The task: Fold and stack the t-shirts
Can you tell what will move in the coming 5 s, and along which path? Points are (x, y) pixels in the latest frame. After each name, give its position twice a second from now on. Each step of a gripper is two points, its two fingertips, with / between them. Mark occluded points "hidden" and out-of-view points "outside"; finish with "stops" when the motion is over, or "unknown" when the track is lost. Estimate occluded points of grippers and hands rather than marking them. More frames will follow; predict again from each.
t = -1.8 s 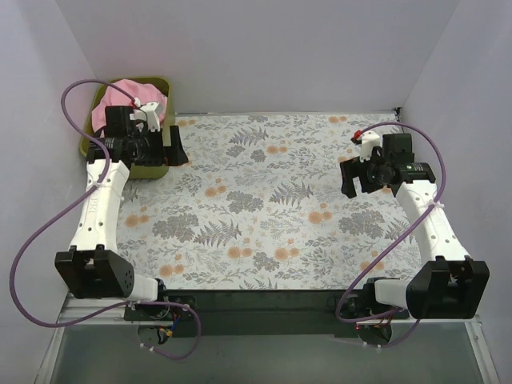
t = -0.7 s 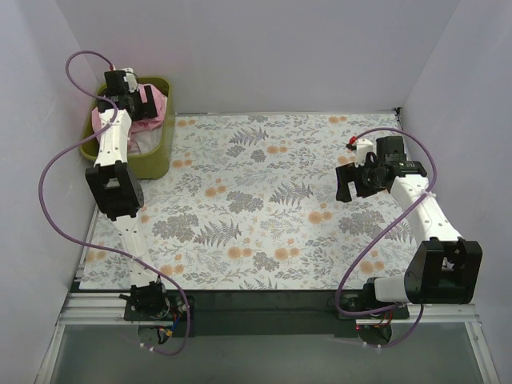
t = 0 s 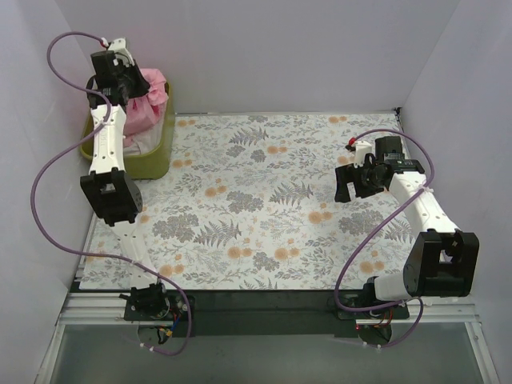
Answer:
pink t-shirt: (141, 104) (198, 149) (249, 188) (249, 188) (249, 188) (252, 186) (256, 190) (258, 192) (258, 193) (261, 198) (262, 201)
robot's left gripper: (148, 84)/(150, 84) (206, 34)/(208, 35) (203, 133)/(223, 134) (204, 183)/(220, 185) (200, 203)/(219, 206) (202, 215)/(204, 216) (197, 203)/(207, 208) (244, 179)/(256, 189) (251, 185)/(252, 186) (216, 162)/(217, 163) (208, 161)/(219, 161)
robot's right gripper: (336, 199)/(358, 192) (341, 192)/(364, 187) (338, 191)/(359, 185) (294, 220)/(304, 209) (268, 236)/(276, 222) (292, 227)/(292, 227) (331, 204)/(331, 204) (333, 203)/(333, 203) (337, 204)/(337, 204) (350, 209)/(350, 209) (338, 200)/(343, 196)

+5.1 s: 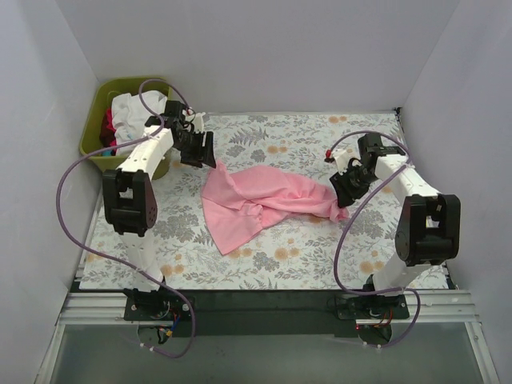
pink t-shirt: (262, 202) (262, 202) (263, 203) (263, 203) (263, 203) (263, 203) (263, 203) (263, 203) (263, 203) (263, 195) (273, 177)
robot's left gripper: (203, 167)/(216, 167) (198, 187)/(212, 187) (199, 189)/(211, 189) (200, 194)/(211, 193) (200, 196)/(211, 195) (200, 196)/(211, 196) (199, 198)/(211, 197) (202, 192)/(211, 192) (203, 192)/(212, 192) (205, 178)/(206, 178) (187, 125)/(188, 125)
robot's right gripper: (339, 206)/(347, 200) (337, 211)/(344, 205) (347, 216)/(352, 213) (344, 235)/(346, 234) (336, 237)/(342, 233) (334, 236)/(340, 231) (338, 235)/(338, 235) (340, 232)/(340, 232) (339, 231)/(339, 231) (349, 218)/(349, 218) (377, 171)/(377, 171)

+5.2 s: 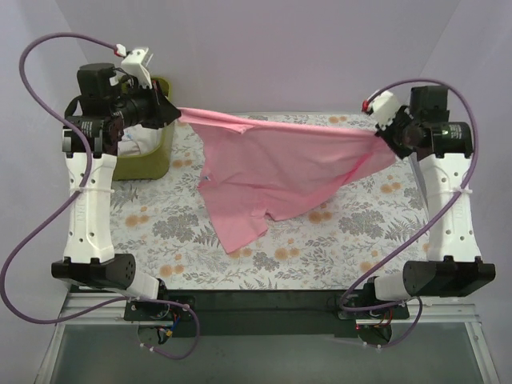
pink t-shirt: (279, 169) (298, 132) (291, 95) (270, 137) (271, 203) (270, 215) (271, 202) (273, 178) stops
robot's left gripper: (177, 111)/(179, 111) (190, 59)/(191, 59) (175, 17)/(177, 17) (185, 183)/(187, 183) (165, 222)/(183, 235) (187, 208)/(197, 212) (200, 200)/(206, 200) (197, 173)/(211, 175) (207, 197)/(221, 202) stops
robot's right gripper: (396, 144)/(396, 144) (402, 74)/(402, 74) (426, 18)/(426, 18) (354, 181)/(354, 181) (363, 230)/(369, 205) (350, 217)/(354, 210) (350, 202)/(354, 198) (348, 174)/(359, 163) (346, 199)/(353, 192) (344, 196)/(350, 192) (346, 193)/(346, 193)

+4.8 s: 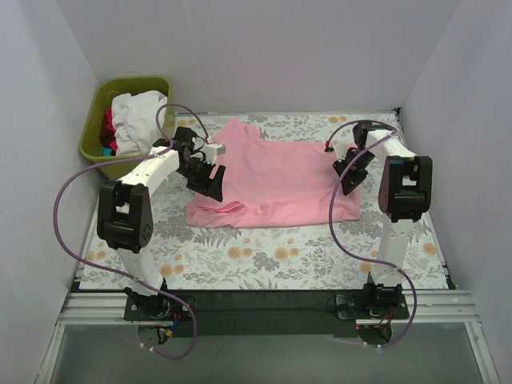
pink t-shirt: (273, 178) (273, 178) (273, 178) (273, 178) (273, 178) (273, 179) (273, 181) (273, 188) (274, 198) (274, 199) (273, 205)
robot's left gripper: (209, 195)/(222, 200) (213, 197)/(226, 202) (213, 198)/(226, 203) (213, 199)/(227, 204) (214, 199)/(227, 204) (222, 204)/(234, 210) (231, 209)/(232, 210) (227, 247)/(228, 248) (219, 239)/(227, 249) (207, 218)/(218, 223) (200, 241)/(210, 245)
robot's right gripper: (345, 194)/(347, 193) (349, 187)/(349, 187) (346, 193)/(351, 190) (347, 194)/(347, 194) (352, 186)/(352, 186) (356, 203)/(356, 203) (360, 219)/(360, 219) (366, 234)/(366, 234) (368, 235)/(370, 230) (359, 223)/(361, 221) (361, 220)/(364, 216)

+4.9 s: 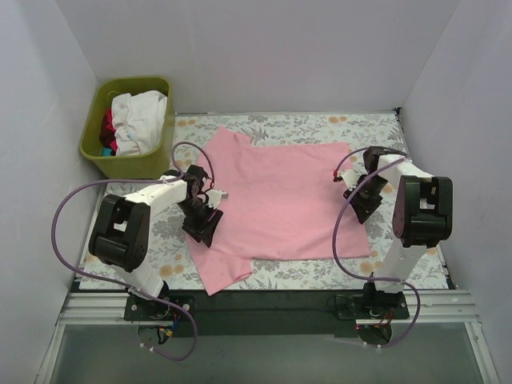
robot's left gripper: (200, 241)/(210, 245) (214, 201)/(225, 205) (210, 216)/(221, 220) (212, 145)/(228, 147) (207, 149)/(223, 149) (204, 149)/(219, 148) (208, 142)/(221, 142) (213, 139)/(222, 138) (219, 140)/(220, 140) (220, 132)/(221, 132) (216, 141)/(217, 141)
robot's right gripper: (361, 222)/(364, 219) (353, 210)/(355, 209) (355, 228)/(357, 226) (349, 149)/(357, 145) (342, 152)/(350, 148) (338, 155)/(344, 152) (340, 154)/(342, 153) (339, 154)/(344, 151) (340, 152)/(340, 152) (342, 150)/(342, 150) (347, 156)/(347, 156)

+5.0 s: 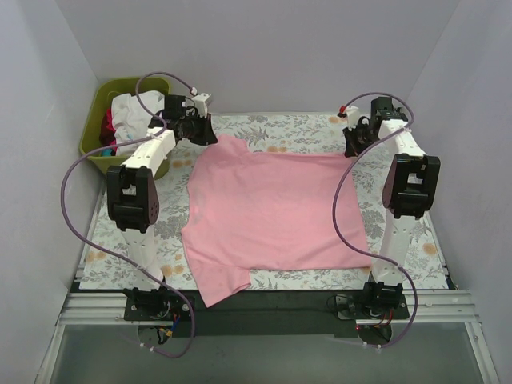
pink t-shirt: (270, 213) (270, 221) (270, 227) (270, 228) stops
robot's left gripper: (216, 140)/(217, 140) (209, 163)/(210, 164) (206, 195)/(207, 196) (200, 207)/(205, 212) (214, 189)/(224, 196) (228, 200)/(237, 206) (231, 205)/(236, 211) (229, 226)/(233, 234) (235, 198)/(242, 204) (241, 213)/(248, 219) (209, 191)/(219, 194)
robot's right gripper: (347, 155)/(347, 155) (350, 168)/(350, 168) (350, 187)/(350, 187) (350, 193)/(351, 192) (350, 189)/(352, 187) (352, 195)/(353, 195) (353, 201)/(356, 197) (357, 188)/(360, 185) (345, 189)/(346, 188) (351, 200)/(351, 200) (344, 188)/(344, 188)

